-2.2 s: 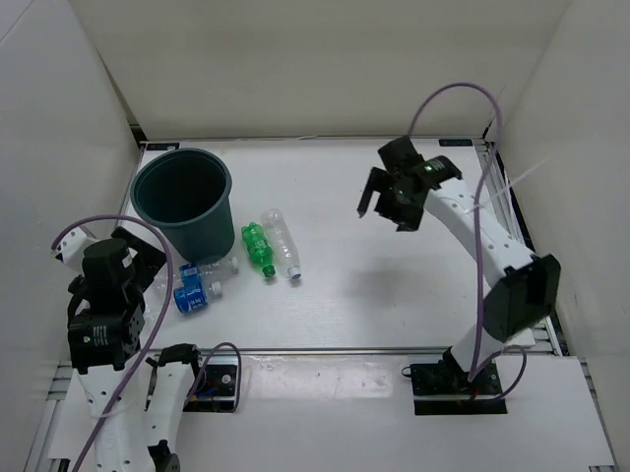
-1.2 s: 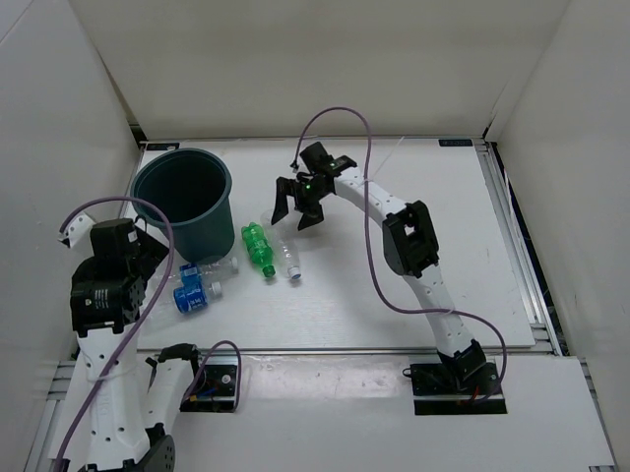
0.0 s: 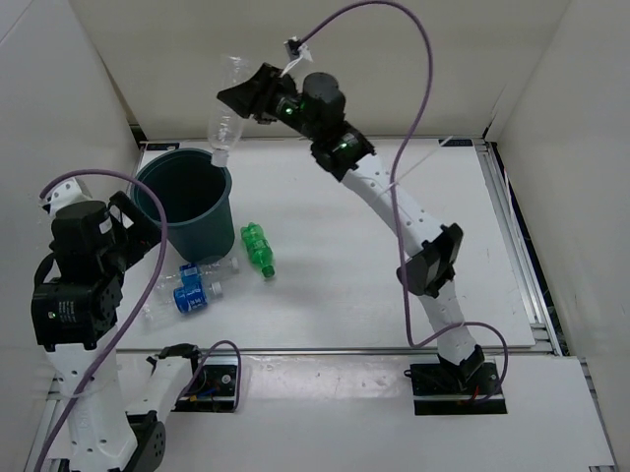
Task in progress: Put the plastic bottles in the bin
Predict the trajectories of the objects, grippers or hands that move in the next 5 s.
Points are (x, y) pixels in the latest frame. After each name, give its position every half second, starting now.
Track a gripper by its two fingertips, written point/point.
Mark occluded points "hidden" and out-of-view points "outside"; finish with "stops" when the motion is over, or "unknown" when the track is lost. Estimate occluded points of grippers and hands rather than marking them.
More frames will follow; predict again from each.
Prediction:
clear unlabelled bottle: (227, 110) (195, 180) (182, 200) (184, 196) (181, 200) (177, 203) (185, 197) (198, 192) stops
green bottle: (258, 249) (258, 249) (257, 249) (256, 250) (259, 252) (258, 195) (221, 139) (196, 194) (198, 209) stops
robot's left gripper: (114, 250)/(151, 224) (122, 226)/(163, 206) (125, 271)/(157, 242) (130, 280)/(161, 250) (130, 280)/(160, 250) (137, 295)/(163, 262) (159, 304)/(174, 268) (163, 301)/(181, 266) (195, 325)/(197, 290) (196, 321)/(197, 288) (192, 310)/(191, 293)
robot's right gripper: (221, 95)/(235, 97) (188, 149)/(216, 141) (271, 137)/(298, 139) (264, 229)/(286, 237) (249, 242)/(265, 249) (278, 242)/(290, 247) (214, 112)/(225, 112) (192, 158)/(220, 149) (248, 99)/(282, 89) (274, 141)/(308, 130) (301, 142)/(336, 131)

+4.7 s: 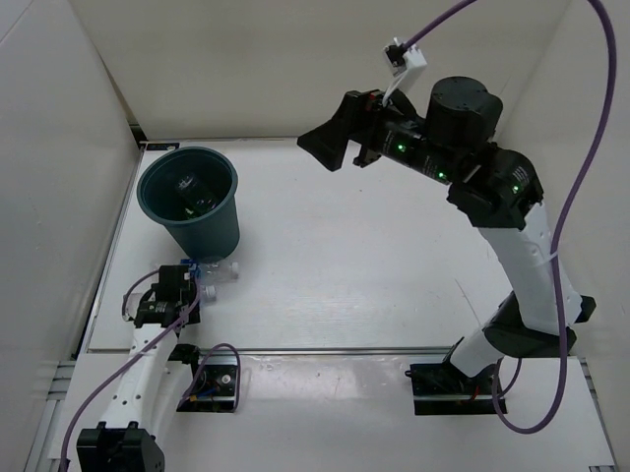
bottle with wide blue label: (175, 298) (170, 296) (141, 252) (135, 211) (164, 213) (189, 214) stops
robot's left gripper: (194, 309)/(192, 287) (189, 308)/(187, 289) (160, 268)/(157, 248) (146, 197)/(154, 178) (161, 169)/(192, 144) (144, 171)/(179, 145) (128, 179)/(164, 151) (119, 181)/(155, 151) (85, 229)/(95, 184) (117, 237)/(130, 196) (118, 245)/(133, 207)
robot's right gripper: (299, 138)/(333, 127) (301, 146)/(335, 137) (300, 145)/(334, 137) (302, 145)/(337, 139) (320, 130)/(353, 129) (321, 119)/(349, 127) (310, 121)/(337, 131) (310, 119)/(336, 128) (314, 116)/(340, 126) (327, 118)/(351, 130) (330, 121)/(354, 132)

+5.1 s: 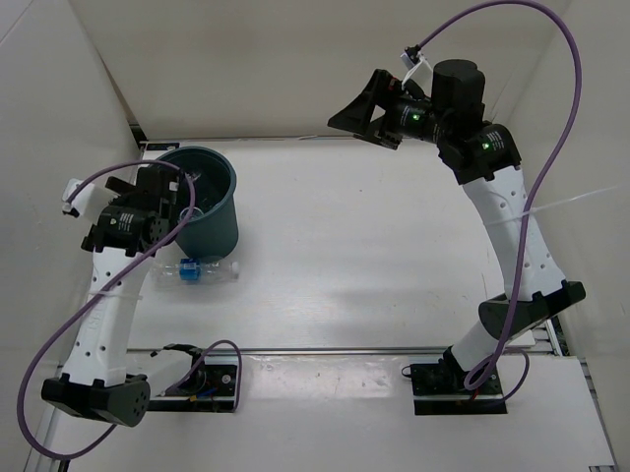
bottle with narrow blue label: (196, 270) (196, 270) (196, 270) (196, 270) (196, 270) (196, 270) (196, 270) (196, 270) (196, 271) (195, 275) (196, 285)
robot's left gripper: (116, 244)/(132, 206) (126, 259)/(142, 222) (139, 264)/(153, 226) (144, 263)/(157, 226) (152, 268)/(162, 230) (171, 286)/(178, 250) (181, 299)/(186, 265) (180, 303)/(181, 270) (175, 296)/(173, 265) (173, 292)/(173, 264) (175, 296)/(176, 274)
robot's right gripper: (330, 121)/(354, 132) (330, 122)/(354, 133) (325, 121)/(349, 133) (330, 118)/(354, 130) (329, 117)/(351, 130) (329, 119)/(352, 133) (345, 119)/(367, 133) (346, 118)/(368, 131) (340, 108)/(362, 122) stops

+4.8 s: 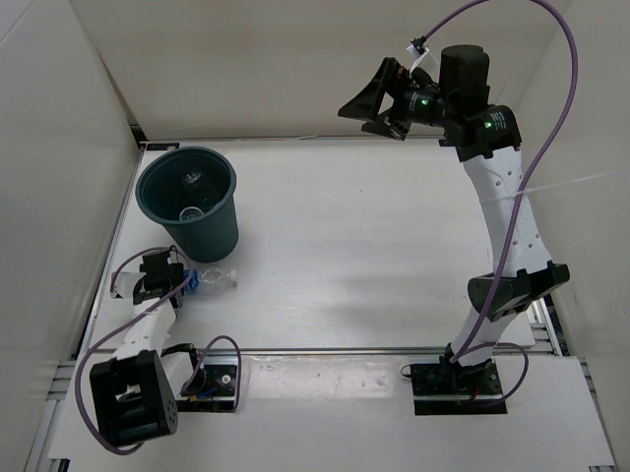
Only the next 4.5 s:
bottle with narrow blue label: (195, 281) (198, 291) (191, 283) (187, 277) (173, 249) (154, 212) (147, 187) (170, 191) stops
robot's left gripper: (174, 292)/(175, 270) (175, 301)/(178, 280) (165, 291)/(170, 269) (161, 283)/(166, 260) (156, 281)/(162, 258) (116, 230)/(125, 206) (106, 184)/(119, 161) (115, 163)/(140, 133) (119, 160)/(147, 132) (102, 180)/(134, 152)
robot's right gripper: (340, 112)/(362, 126) (335, 115)/(356, 129) (329, 137)/(351, 151) (332, 136)/(354, 149) (332, 134)/(354, 147) (333, 134)/(354, 147) (336, 126)/(358, 140) (348, 120)/(368, 136) (345, 119)/(362, 139) (360, 113)/(376, 136)

